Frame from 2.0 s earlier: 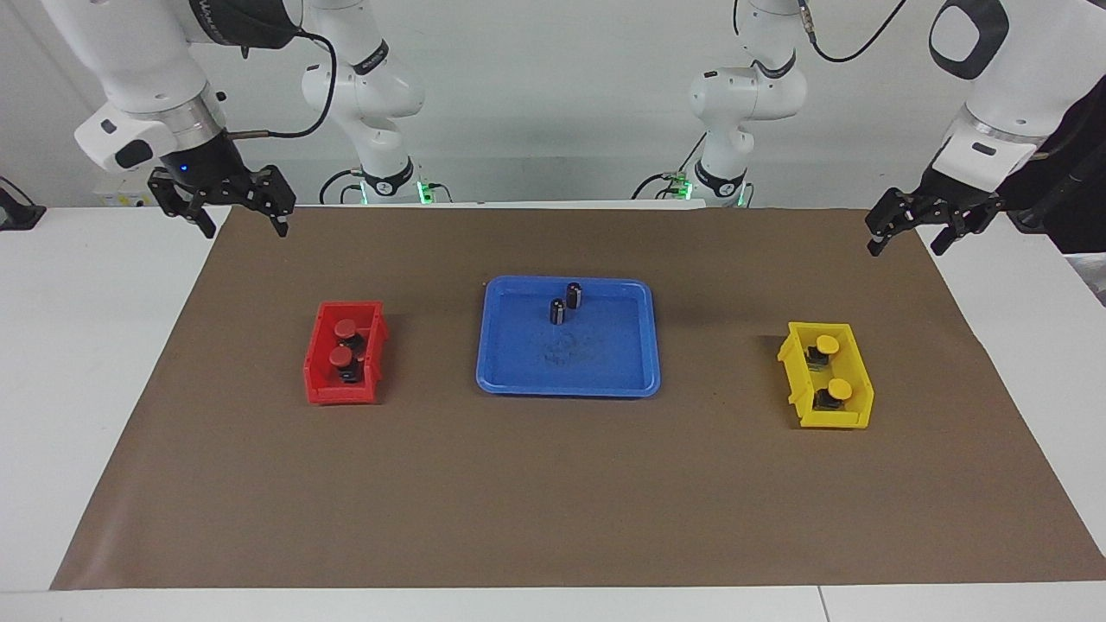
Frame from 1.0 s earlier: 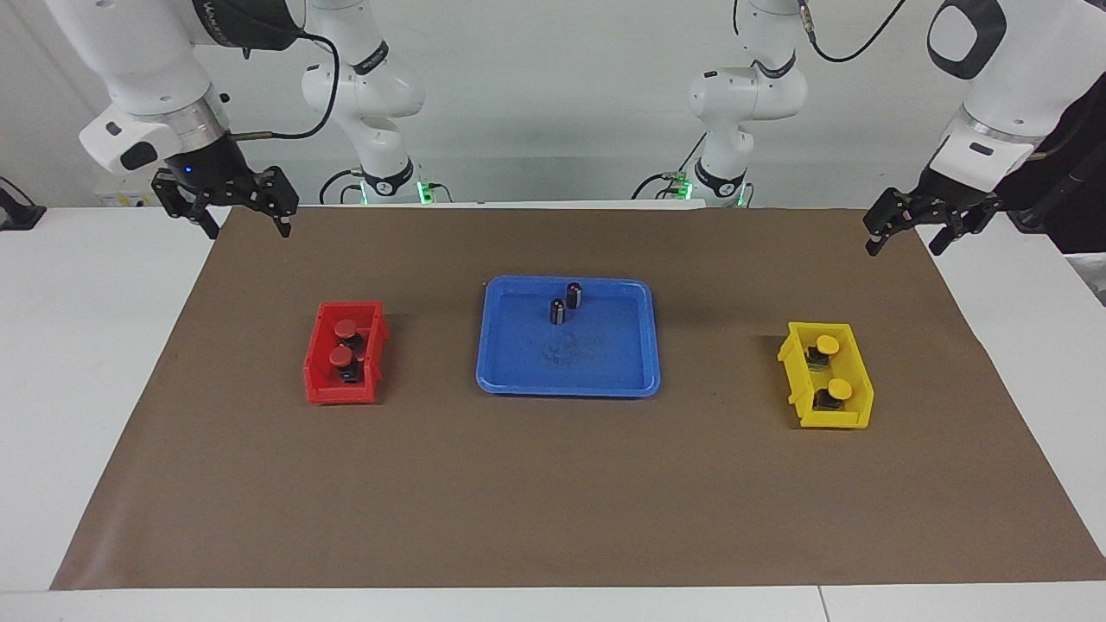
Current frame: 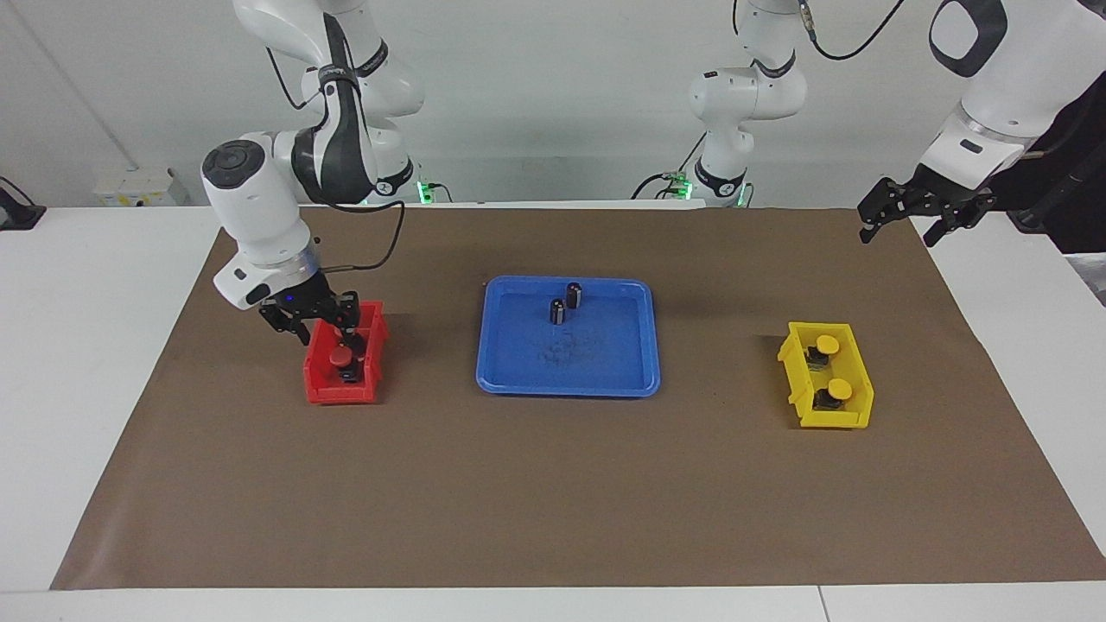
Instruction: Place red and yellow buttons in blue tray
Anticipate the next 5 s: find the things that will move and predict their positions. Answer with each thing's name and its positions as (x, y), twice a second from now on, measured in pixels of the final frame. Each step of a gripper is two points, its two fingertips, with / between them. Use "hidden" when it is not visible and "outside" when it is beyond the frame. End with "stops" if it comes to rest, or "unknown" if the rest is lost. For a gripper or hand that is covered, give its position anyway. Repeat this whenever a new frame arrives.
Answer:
red push button: (346, 363) (346, 363) (346, 363) (346, 363) (344, 343) (435, 329) (533, 348) (574, 358) stops
yellow push button: (833, 394) (833, 394) (833, 394) (833, 394) (833, 394) (833, 394) (836, 393) (840, 366) (682, 345) (614, 344) (613, 348)
robot's left gripper: (869, 238)/(928, 241) (867, 260)/(925, 261) (862, 291)/(918, 293) (849, 334)/(902, 336) (837, 365)/(880, 367) (828, 386)/(869, 388) (827, 395)/(850, 396) (860, 354)/(885, 353) (674, 344)/(697, 340) (604, 343)/(625, 340) (605, 350)/(625, 347)
robot's right gripper: (306, 340)/(346, 338) (315, 353)/(351, 352) (321, 361)/(355, 360) (329, 361)/(353, 360) (320, 344)/(344, 343) (482, 324)/(506, 324) (569, 355)/(590, 357) (560, 354)/(589, 357) (496, 344)/(550, 352) (351, 335)/(404, 337) (328, 331)/(371, 328)

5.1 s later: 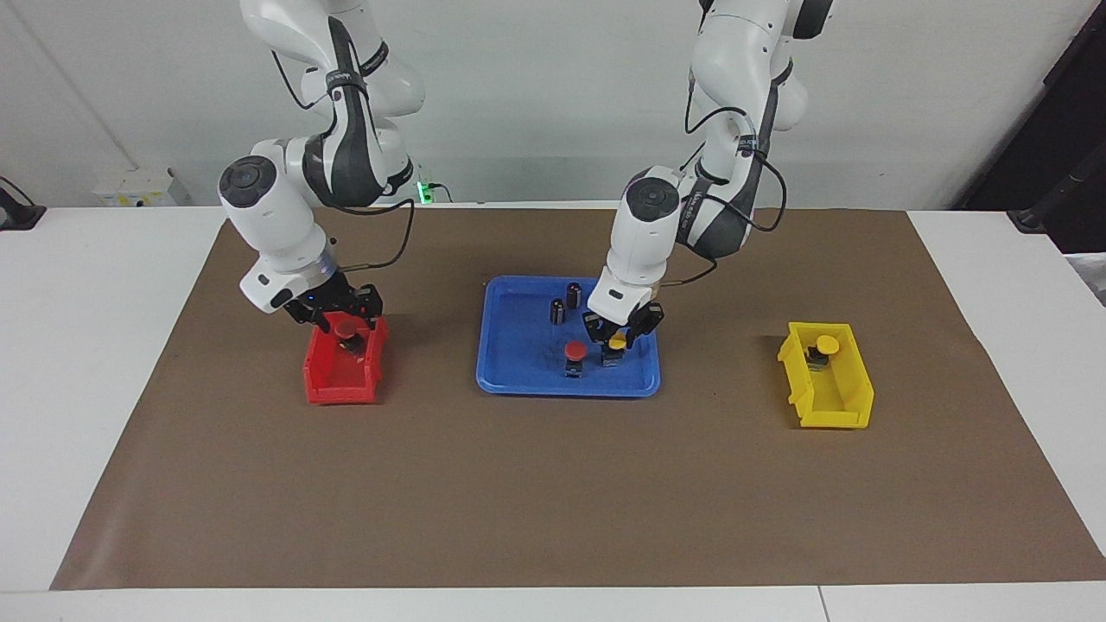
red push button: (349, 335) (349, 335) (349, 335) (349, 335) (421, 339) (493, 344) (508, 362) stops
yellow push button: (823, 351) (823, 351) (823, 351) (823, 351) (823, 351) (823, 351) (823, 351) (823, 351) (831, 330) (704, 322) (646, 329)
robot's left gripper: (604, 350)/(627, 347) (618, 324)/(665, 317) (787, 330)/(840, 328) (826, 347)/(867, 346) (822, 351)/(855, 351) (825, 351)/(858, 352) (818, 351)/(851, 353) (815, 352)/(839, 352) (827, 331)/(850, 331) (669, 317)/(691, 315) (637, 331)/(657, 329)
robot's right gripper: (328, 330)/(371, 327) (328, 334)/(365, 330) (329, 336)/(364, 332) (336, 334)/(364, 331) (333, 325)/(356, 322) (472, 337)/(496, 337) (497, 357)/(519, 357) (500, 350)/(522, 350) (441, 346)/(493, 351) (306, 287)/(366, 297) (228, 220)/(292, 226)

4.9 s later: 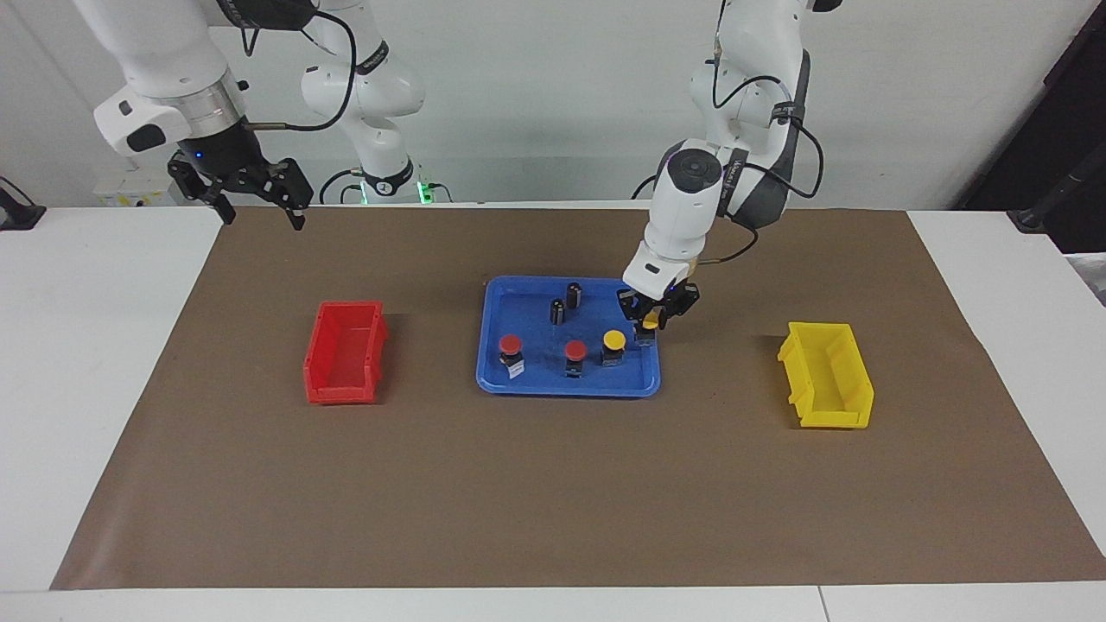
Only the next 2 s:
robot's left gripper: (639, 330)/(659, 328) (633, 333)/(653, 331) (625, 333)/(663, 329) (649, 320)/(698, 314) (788, 313)/(844, 314)
robot's right gripper: (232, 220)/(296, 225) (216, 225)/(279, 231) stops

